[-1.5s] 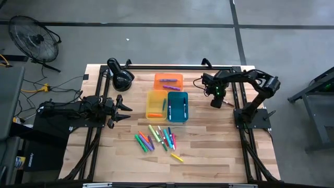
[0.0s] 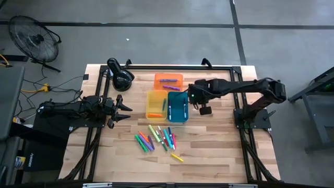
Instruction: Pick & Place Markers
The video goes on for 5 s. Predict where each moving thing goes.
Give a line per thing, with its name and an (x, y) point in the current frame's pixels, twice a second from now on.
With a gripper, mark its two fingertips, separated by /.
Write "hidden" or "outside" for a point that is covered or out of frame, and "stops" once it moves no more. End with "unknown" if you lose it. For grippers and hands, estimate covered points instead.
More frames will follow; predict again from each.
right gripper: (199, 101)/(198, 93) (198, 119)/(196, 112) (198, 138)/(195, 131) (191, 143)/(187, 138) (185, 147)/(179, 144) (182, 150)/(176, 148) (182, 152)/(175, 149) stops

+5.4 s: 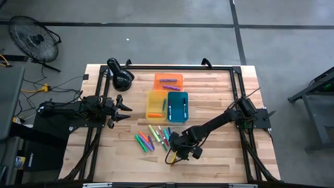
right gripper: (181, 152)/(177, 150) (180, 146)/(177, 144) (179, 134)/(176, 133) (177, 122)/(175, 121) (176, 110)/(177, 108) (177, 105)/(179, 104) (177, 106)/(181, 104) (177, 106)/(182, 103) (178, 120)/(182, 116) (178, 133)/(179, 129) (178, 144)/(175, 141)

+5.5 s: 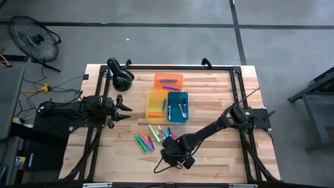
right gripper: (177, 156)/(171, 152) (177, 157)/(171, 154) (176, 158)/(172, 155) (175, 158)/(173, 156) (173, 156)/(171, 154) (169, 147)/(166, 146) (164, 131)/(162, 129) (160, 112)/(158, 111) (160, 109)/(157, 108) (161, 109)/(156, 107) (162, 120)/(157, 118)

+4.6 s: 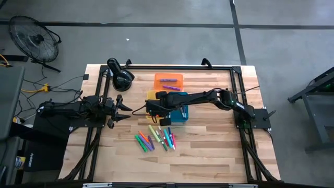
right gripper: (161, 109)/(156, 107) (162, 123)/(157, 121) (165, 133)/(166, 130) (167, 141)/(173, 138) stops

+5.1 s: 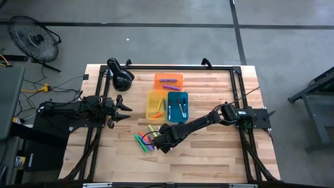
right gripper: (168, 142)/(172, 139) (168, 142)/(173, 139) (169, 142)/(175, 139) (170, 141)/(176, 138) (171, 140)/(177, 137) (172, 139)/(178, 135) (173, 138)/(179, 135) (173, 138)/(179, 135) (175, 137)/(178, 135) (175, 136)/(177, 134) (171, 132)/(173, 129)

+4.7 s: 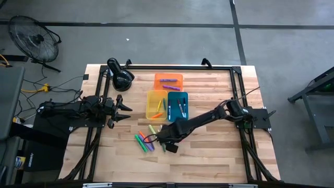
yellow marker: (159, 106) (159, 106) (159, 106) hidden hidden hidden (153, 101) stops
right gripper: (174, 135)/(177, 133) (168, 130)/(170, 127) (162, 123)/(162, 120) (157, 115)/(157, 112) (156, 113)/(156, 110) (156, 114)/(156, 109) (156, 116)/(157, 110) (158, 123)/(160, 117) (160, 130)/(163, 125) (161, 134)/(165, 130) (162, 138)/(167, 134)

